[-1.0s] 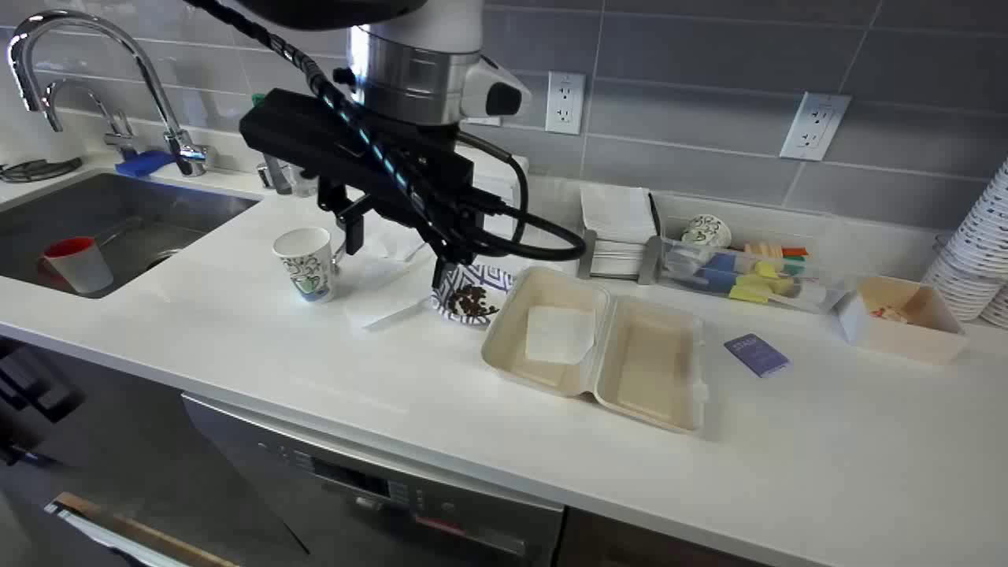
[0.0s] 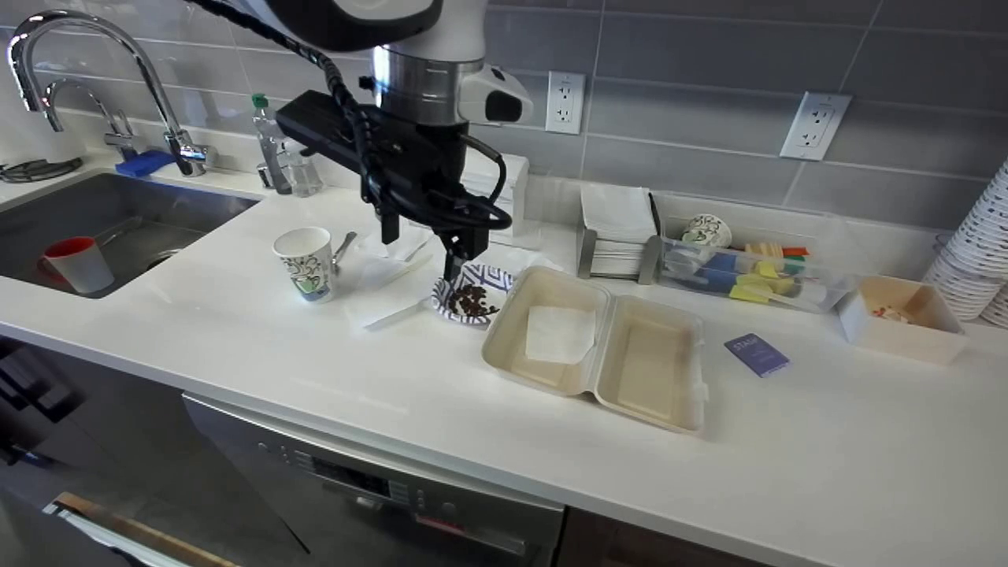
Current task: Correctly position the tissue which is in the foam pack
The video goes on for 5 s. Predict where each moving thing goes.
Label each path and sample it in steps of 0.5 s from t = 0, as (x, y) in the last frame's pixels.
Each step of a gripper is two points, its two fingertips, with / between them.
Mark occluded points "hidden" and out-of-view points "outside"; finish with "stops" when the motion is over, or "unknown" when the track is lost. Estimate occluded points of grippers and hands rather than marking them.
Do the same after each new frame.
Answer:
gripper: (452, 277)/(393, 245) (501, 288)/(485, 272) (537, 286)/(537, 285) (545, 297)/(545, 297) (545, 313)/(547, 304) (545, 307)/(547, 297) (543, 311)/(545, 299) (542, 312)/(543, 307) (543, 308)/(543, 308) (545, 299)/(545, 299) (550, 292)/(550, 292)

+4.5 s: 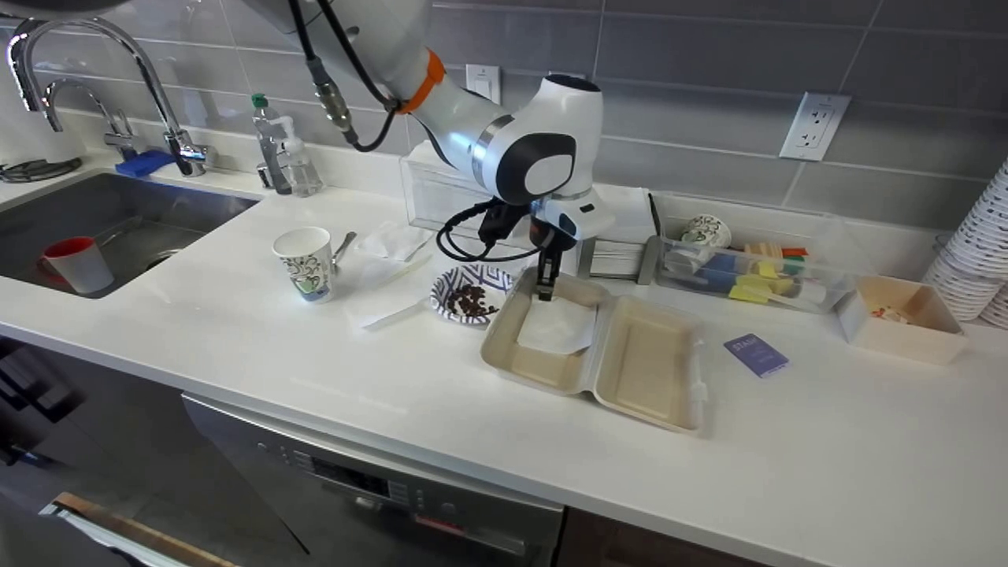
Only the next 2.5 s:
gripper: (545, 300)/(545, 299) (549, 292)/(550, 292) (545, 295)/(546, 292) (544, 291)/(548, 268) (539, 291)/(530, 252) (540, 267)/(505, 228)

